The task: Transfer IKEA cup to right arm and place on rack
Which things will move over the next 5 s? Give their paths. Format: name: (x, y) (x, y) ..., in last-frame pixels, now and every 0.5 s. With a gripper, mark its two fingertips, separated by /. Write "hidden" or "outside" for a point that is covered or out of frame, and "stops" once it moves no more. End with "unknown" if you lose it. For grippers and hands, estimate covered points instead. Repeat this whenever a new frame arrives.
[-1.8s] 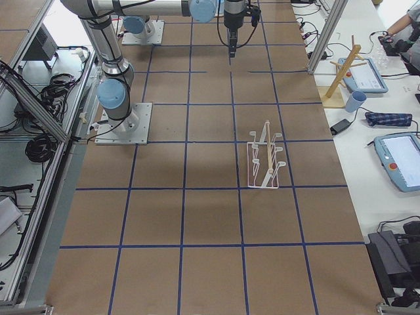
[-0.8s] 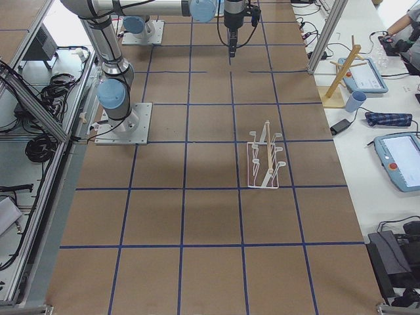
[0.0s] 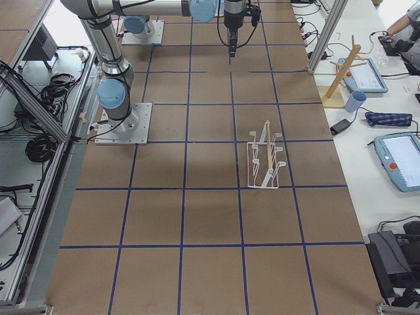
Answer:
robot's left gripper: outside outside outside outside outside outside outside outside/(221, 1) outside/(221, 3) (227, 2)/(221, 4) (223, 5)/(222, 5)

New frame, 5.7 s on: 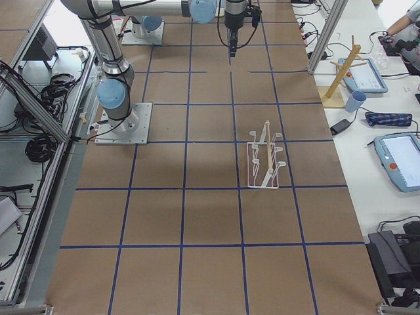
robot's left gripper: outside outside (235, 1)/(235, 1) (231, 5)/(232, 4) (230, 0)/outside outside stops
robot's right gripper: (233, 43)/(232, 57) (235, 40)/(233, 56) (236, 28)/(232, 49) (240, 1)/(236, 24) outside/(225, 13) outside/(222, 10) outside/(225, 8) outside/(225, 8) outside/(223, 7) outside/(224, 5) outside/(225, 2)

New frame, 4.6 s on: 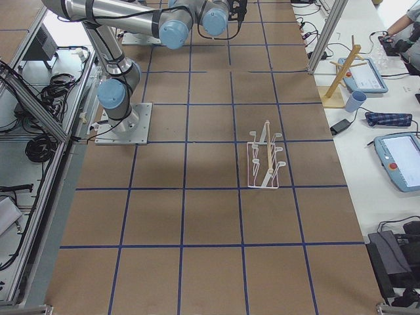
light blue cup: hidden hidden hidden hidden hidden hidden hidden (251, 117) (251, 123) (251, 129) (251, 136)
robot's left gripper: (222, 1)/(223, 1) (223, 1)/(223, 1) (220, 5)/outside (217, 7)/outside (218, 13)/outside (220, 9)/(228, 5) outside/(223, 2) outside/(218, 0) outside outside outside
robot's right gripper: outside/(224, 5) outside/(225, 2) outside/(225, 2) outside/(227, 2) (230, 0)/(228, 16) (237, 40)/(237, 54) (246, 76)/(247, 87) (252, 100)/(253, 111) (254, 113)/(255, 125) (255, 119)/(256, 131) (256, 123)/(257, 135)

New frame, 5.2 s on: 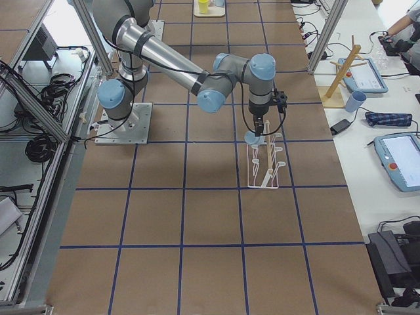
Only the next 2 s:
robot's right gripper: (256, 122)/(258, 136) (253, 108)/(255, 125) (239, 72)/(240, 89) (229, 42)/(229, 57) (229, 35)/(229, 49)

